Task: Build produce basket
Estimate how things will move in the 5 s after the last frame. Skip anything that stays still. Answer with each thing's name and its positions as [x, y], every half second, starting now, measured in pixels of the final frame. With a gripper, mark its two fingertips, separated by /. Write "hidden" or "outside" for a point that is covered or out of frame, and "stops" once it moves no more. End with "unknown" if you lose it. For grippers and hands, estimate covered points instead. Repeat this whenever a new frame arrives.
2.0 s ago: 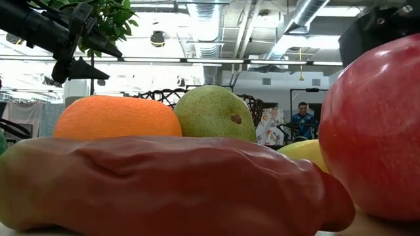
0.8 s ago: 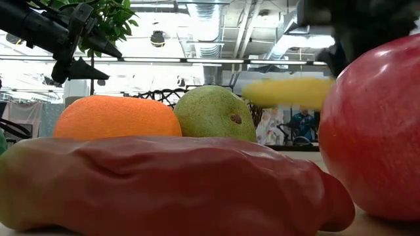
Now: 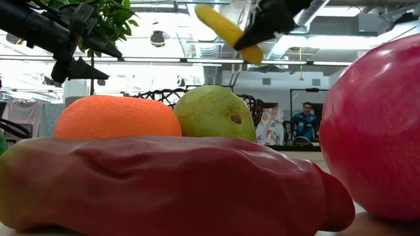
yellow corn cob: [229, 34] [206, 79] hidden hidden hidden hidden [188, 115] [188, 115] [188, 115] [196, 114] [200, 113]
green pear: [214, 126] [214, 126] [214, 126] [214, 126] [217, 127] [221, 129] [224, 130] [218, 10] [237, 75] [243, 99] [247, 113]
orange: [117, 133] [117, 133] [117, 133] [117, 133] [109, 133] [97, 133] [86, 133] stops
wrinkled red pepper: [171, 187] [171, 187] [171, 187] [171, 187] [166, 188] [161, 189] [156, 190] stops
robot's left gripper: [108, 78]/[121, 58] [107, 80]/[120, 61] [107, 80]/[120, 61] [107, 80]/[120, 61] [106, 85]/[118, 67] [104, 87]/[116, 71] [103, 88]/[116, 72] [102, 89]/[115, 73] stops
robot's right gripper: [234, 49]/[234, 48] [224, 96]/[218, 89] [225, 78]/[220, 71] [242, 14]/[234, 33] [212, 53]/[200, 70] [214, 112]/[192, 117] [216, 137]/[203, 135] outside/[205, 9] [227, 72]/[228, 72] [237, 96]/[241, 96] [233, 69]/[236, 73]

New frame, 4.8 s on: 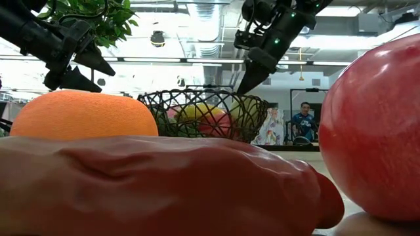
yellow corn cob: [200, 113] [200, 113] [200, 113] [190, 113] [169, 113] [158, 113] stops
green pear: [247, 113] [247, 113] [247, 113] [238, 113] [218, 114] [207, 114] stops
black wire basket: [203, 119] [203, 119] [203, 119] [194, 118] [175, 118] [164, 117] stops
red pomegranate: [406, 127] [406, 127] [406, 127] [406, 127] [406, 127] [406, 127] [406, 127] [406, 127] [402, 128] [365, 130] [286, 132]
robot's left gripper: [101, 91]/[114, 75] [100, 91]/[114, 75] [92, 98]/[108, 85] [82, 107]/[98, 96] [80, 108]/[98, 97] [80, 108]/[97, 97] [84, 106]/[99, 92] [93, 99]/[105, 82] stops
robot's right gripper: [236, 94]/[239, 94] [267, 57]/[272, 56] [298, 96]/[311, 87] [266, 120]/[278, 111] [233, 108]/[247, 106] [224, 107]/[238, 107] [260, 36]/[265, 60] outside/[263, 54] outside/[345, 104] [395, 162]/[344, 161] [272, 140]/[270, 133]

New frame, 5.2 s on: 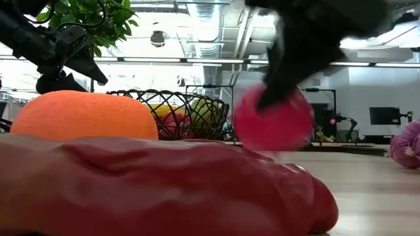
red pomegranate: [273, 119] [225, 91] [195, 82] [197, 100] [196, 109] stops
yellow lemon: hidden hidden hidden hidden hidden hidden hidden hidden hidden [144, 97] [164, 85]
robot's right gripper: [255, 109]/[253, 106] [188, 29]/[199, 38] [186, 80]/[197, 85] [189, 87]/[203, 90] [187, 64]/[201, 69] [177, 1]/[183, 35] [109, 17]/[133, 49] [48, 66]/[83, 95] [84, 132]/[106, 143] [110, 77]/[122, 95] [153, 25]/[164, 38]

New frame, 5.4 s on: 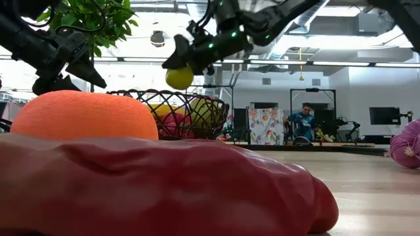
yellow lemon: [179, 76] [181, 99] [174, 112] stops
robot's right gripper: [163, 66]/[176, 73] [164, 91]/[178, 95] [167, 84]/[182, 86] [202, 12]/[208, 25] [262, 3]/[263, 23] [234, 40]/[239, 59] [218, 76]/[225, 91] [205, 89]/[213, 104] [195, 87]/[205, 102] [202, 103]/[210, 113] [202, 103]/[210, 112]

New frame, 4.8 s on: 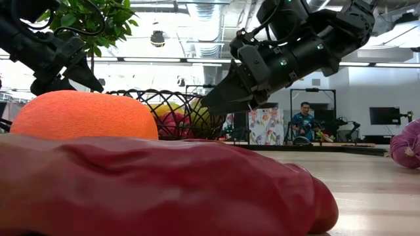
long red pepper: [182, 153] [182, 153] [182, 153] [182, 153] [179, 153] [163, 141] [137, 112] [116, 74] [107, 43] [143, 40] [164, 87]
robot's right gripper: [202, 103]/[210, 112] [202, 103]/[210, 113] [187, 131]/[197, 135] [194, 151]/[203, 151] [204, 161]/[208, 160] [190, 150]/[193, 151] [165, 122]/[169, 126] [141, 86]/[145, 91] [133, 54]/[137, 59] [162, 40]/[164, 43] [171, 91]/[175, 91]

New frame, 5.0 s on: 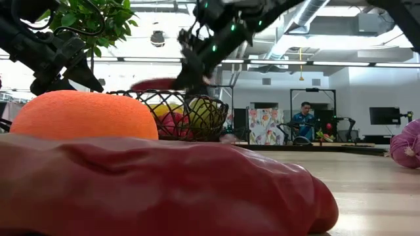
long red pepper: [164, 86] [165, 97] [165, 107] stops
orange: [84, 133] [84, 133] [84, 133] [84, 133] [84, 133] [81, 128] [115, 128] [193, 139] [198, 139] stops
wrinkled red pepper: [150, 191] [150, 191] [150, 191] [150, 191] [150, 191] [139, 193] [128, 195] stops
robot's right gripper: [171, 87]/[174, 88] [172, 101]/[178, 102] [180, 54]/[185, 60] outside outside/[77, 10] outside/[48, 122] [27, 120]/[71, 139] [114, 3]/[128, 45] outside outside/[281, 5] outside

